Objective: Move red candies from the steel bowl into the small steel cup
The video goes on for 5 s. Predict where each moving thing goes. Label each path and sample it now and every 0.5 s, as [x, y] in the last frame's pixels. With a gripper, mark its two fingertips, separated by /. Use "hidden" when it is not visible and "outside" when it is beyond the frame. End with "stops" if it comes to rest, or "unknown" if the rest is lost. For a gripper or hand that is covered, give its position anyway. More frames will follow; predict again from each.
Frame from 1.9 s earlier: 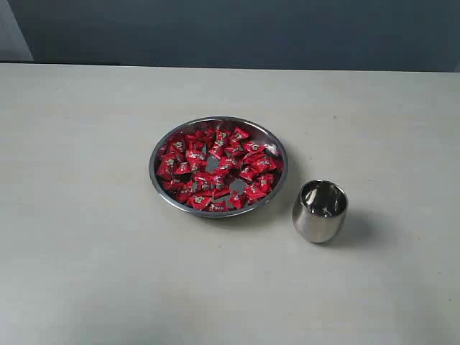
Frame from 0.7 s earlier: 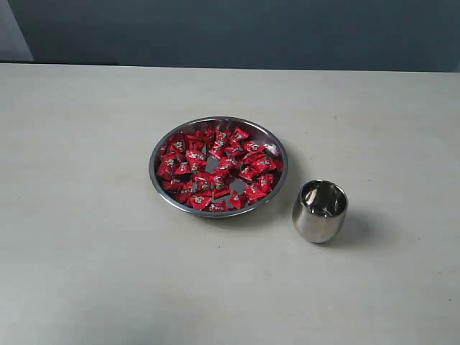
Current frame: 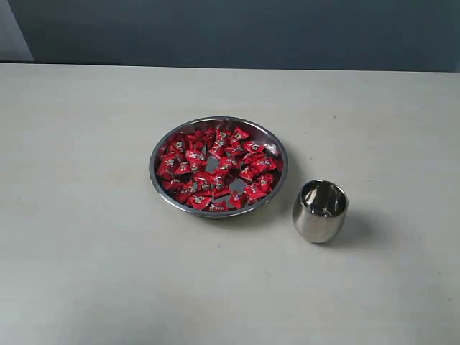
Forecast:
red wrapped candy: [226, 165] [226, 165] [226, 165] [226, 165] [226, 165] [224, 168] [220, 169] [219, 168] [219, 153] [223, 102] hidden
robot's right gripper: outside outside outside [217, 117]/[235, 110] [212, 167]/[229, 161] [210, 175]/[227, 169] [214, 174]/[230, 167] [213, 173]/[229, 166] [219, 157]/[219, 157] [241, 101]/[242, 101] [309, 174]/[309, 173]

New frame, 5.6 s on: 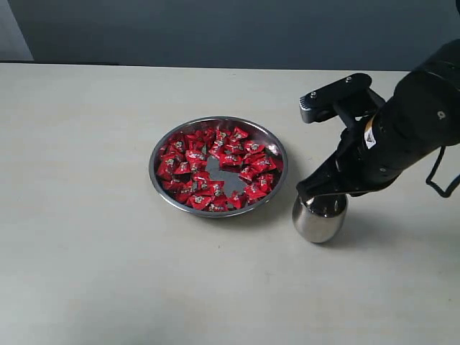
red wrapped candy: [217, 188] [217, 188] [217, 188] [217, 188] hidden hidden hidden hidden [323, 207] stops
robot's right gripper: [336, 187]/[336, 187] [318, 181]/[340, 172] [229, 143]/[248, 138] [210, 181]/[227, 177] [205, 195]/[221, 191] [208, 140]/[217, 138] [312, 157]/[323, 152] [315, 184]/[326, 180] [317, 198]/[327, 194] [314, 199]/[337, 188] [245, 134]/[270, 128]

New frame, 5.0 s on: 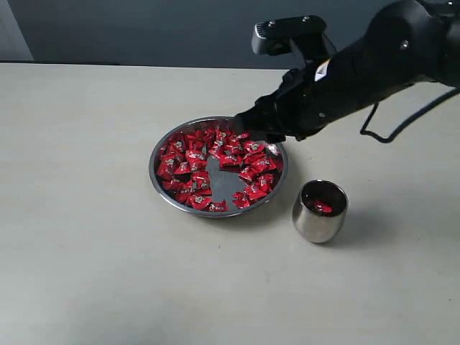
red wrapped candy: [203, 185] [203, 185] [202, 187] hidden hidden hidden hidden [320, 209] stops
robot's right gripper: [245, 134]/[270, 128] [195, 161]/[217, 155] [184, 183]/[204, 176] [191, 186]/[201, 183] [233, 131]/[245, 126] [316, 180]/[328, 175] [316, 189]/[328, 185] [304, 182]/[324, 175] [225, 133]/[243, 126] [197, 178]/[213, 170] [206, 167]/[221, 158]

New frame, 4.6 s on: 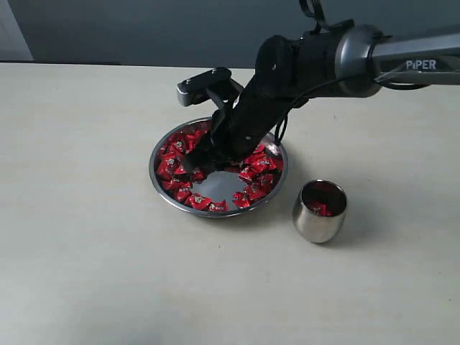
robot's right gripper: [197, 169]/[213, 161] [212, 167]/[226, 158] [218, 166]/[232, 157] [225, 163]/[226, 162] [223, 126]/[223, 126] [301, 147]/[301, 147] [324, 188]/[325, 188] [290, 155]/[312, 145] [228, 131]/[250, 125] [185, 156]/[204, 150] [182, 177]/[200, 172]

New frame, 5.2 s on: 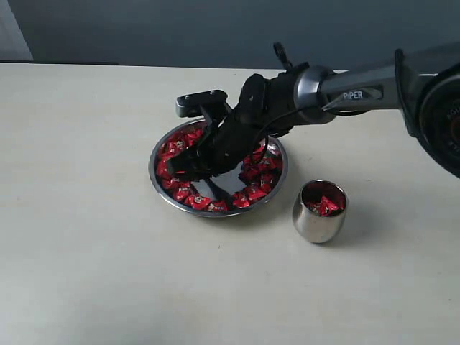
red wrapped candy: hidden [187, 169] hidden [310, 150] [320, 192] [316, 208] stops
robot's right gripper: [184, 177]/[199, 173] [188, 163]/[188, 163] [229, 136]/[229, 136] [329, 179]/[329, 179] [322, 194]/[337, 187] [258, 133]/[276, 128] [189, 140]/[211, 133] [178, 160]/[197, 155] [182, 162]/[196, 157] [181, 163]/[200, 156] [183, 167]/[201, 161]

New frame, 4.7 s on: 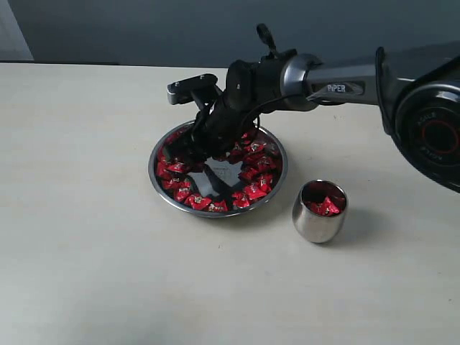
red wrapped candy: hidden hidden hidden hidden [316, 173] [325, 202] [327, 207] stops
robot's right gripper: [181, 163]/[200, 156] [184, 166]/[200, 161] [189, 157]/[200, 153] [263, 156]/[275, 150] [317, 184]/[330, 179] [321, 192]/[347, 180] [254, 133]/[280, 125] [215, 137]/[237, 130] [215, 151]/[235, 143] [221, 156]/[237, 149] [232, 143]/[233, 143]

